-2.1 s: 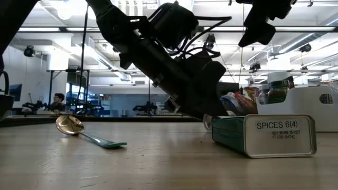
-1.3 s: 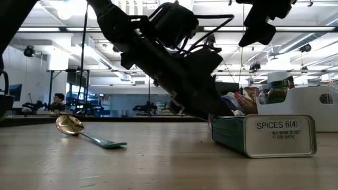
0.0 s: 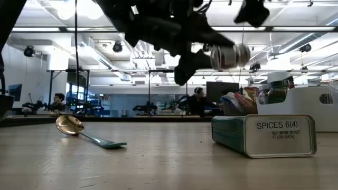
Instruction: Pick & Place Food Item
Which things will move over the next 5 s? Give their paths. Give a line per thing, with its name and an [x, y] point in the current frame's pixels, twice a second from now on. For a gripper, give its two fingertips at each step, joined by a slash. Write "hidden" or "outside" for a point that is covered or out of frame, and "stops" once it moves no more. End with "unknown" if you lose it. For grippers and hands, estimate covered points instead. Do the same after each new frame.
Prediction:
small glass spice jar: [230, 56] [220, 3] hidden hidden hidden hidden hidden hidden [285, 13] [301, 49] [300, 79]
robot's left gripper: [227, 65]/[231, 49] [219, 11]/outside outside outside outside outside outside [215, 5]/outside [205, 18]/outside [191, 11]/outside [186, 11]/outside
robot's right gripper: [247, 4]/[236, 26] outside outside outside outside outside outside outside [279, 10]/[275, 19] [313, 54]/[300, 58] [310, 85]/[303, 85]

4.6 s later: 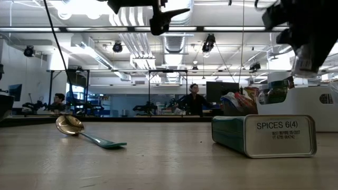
small glass spice jar: [305, 59] [298, 84] [299, 94] [299, 99] hidden hidden hidden hidden hidden hidden hidden
robot's left gripper: [189, 9]/outside [185, 13]/outside [184, 15]/outside [184, 15]/outside [184, 15]/outside [184, 15]/outside [184, 15]/outside [180, 21]/outside [155, 46]/[163, 8] [116, 75]/[97, 42] [91, 111]/[50, 108]
robot's right gripper: [316, 64]/[304, 67] [308, 87]/[302, 88] [307, 97]/[299, 97] [308, 103]/[295, 102] [312, 109]/[298, 108] [310, 111]/[295, 110] [314, 111]/[297, 110] [316, 106]/[299, 106] [319, 83]/[307, 88] [317, 53]/[301, 64] [307, 18]/[291, 33]

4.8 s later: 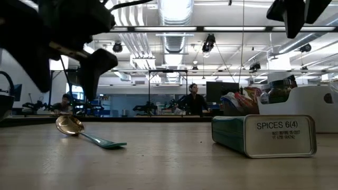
gold spoon with teal handle: [87, 133] [87, 133] [98, 95] [109, 56] hidden hidden hidden hidden hidden [269, 9] [296, 21]
robot's left gripper: [94, 100]/[52, 92] [92, 124]/[59, 126] [86, 141]/[72, 144] [99, 106]/[99, 106] outside outside outside outside outside outside outside
robot's right gripper: [308, 26]/[291, 40] [306, 1]/[292, 20] outside/[289, 12] outside/[284, 1] outside outside outside outside outside outside outside

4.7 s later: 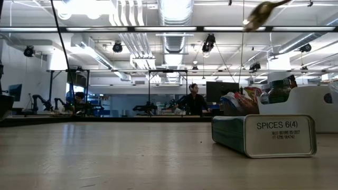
gold spoon with teal handle: [269, 9] [314, 29] [334, 49] [335, 70] [335, 72] [336, 73] hidden hidden hidden hidden hidden

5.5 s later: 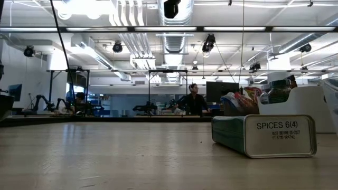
robot's left gripper: outside outside [197, 1]/outside [196, 18]/outside [202, 25]/outside [203, 24]/outside [203, 24]/outside [203, 24]/outside [203, 24]/outside [203, 23]/outside [193, 40]/outside

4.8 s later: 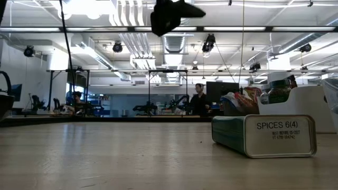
robot's left gripper: [203, 17]/outside [182, 47]/[209, 9] [121, 61]/[136, 42] [87, 59]/[89, 45] [82, 62]/[81, 41] stops
robot's right gripper: outside outside outside/[299, 32] [217, 43]/[255, 60] [234, 102]/[277, 100] [232, 107]/[271, 105] [225, 105]/[264, 103] [226, 107]/[266, 105] [228, 110]/[272, 107] [220, 104]/[261, 103] [231, 107]/[278, 103]

